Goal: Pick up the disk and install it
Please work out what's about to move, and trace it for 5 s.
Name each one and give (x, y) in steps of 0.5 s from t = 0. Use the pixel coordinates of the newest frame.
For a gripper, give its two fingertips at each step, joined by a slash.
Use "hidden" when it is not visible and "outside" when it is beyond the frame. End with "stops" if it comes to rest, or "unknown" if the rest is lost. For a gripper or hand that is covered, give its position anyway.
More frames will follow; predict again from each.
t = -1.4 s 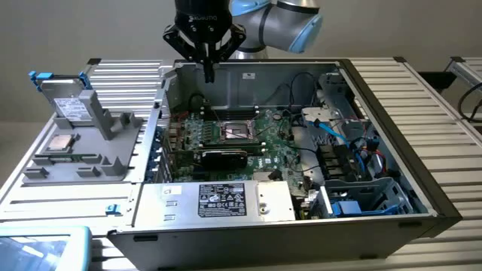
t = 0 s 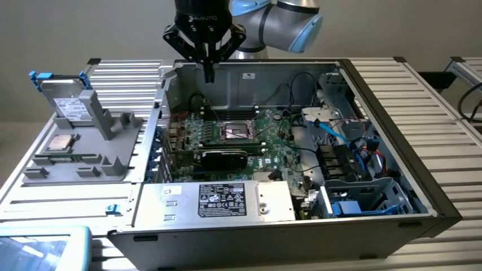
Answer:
gripper: (211, 81)/(211, 81) (207, 81)/(207, 81) (195, 81)/(195, 81) (182, 81)/(182, 81) (170, 82)/(170, 82) (157, 82)/(157, 82) (145, 82)/(144, 82) (132, 83)/(132, 83) (120, 82)/(119, 82) (117, 78)/(116, 78) (109, 74)/(109, 74)

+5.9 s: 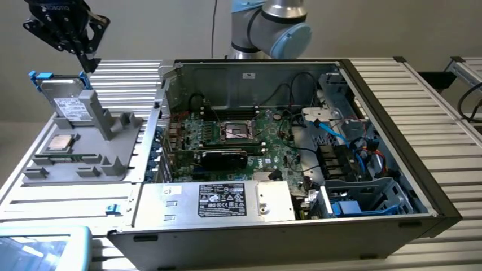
gripper: (95, 73)/(94, 73) (89, 73)/(89, 73) (79, 73)/(79, 73) (68, 73)/(68, 73) (56, 73)/(56, 73) (52, 69)/(52, 69) (53, 64)/(53, 64) (49, 61)/(49, 61) (43, 59)/(43, 59) (43, 57)/(43, 57) (42, 55)/(41, 55)

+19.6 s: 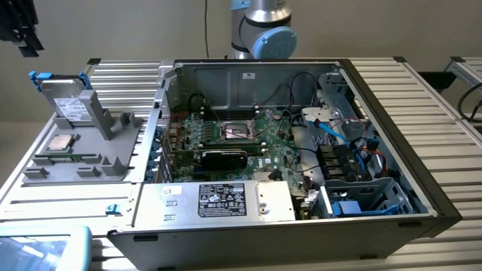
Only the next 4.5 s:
gripper: (39, 56)/(36, 60) (41, 53)/(33, 63) (43, 54)/(32, 66) (44, 57)/(33, 68) (45, 60)/(34, 71) (47, 63)/(36, 75) (49, 67)/(38, 79) (52, 71)/(41, 83) (55, 74)/(44, 87) (56, 77)/(46, 90)

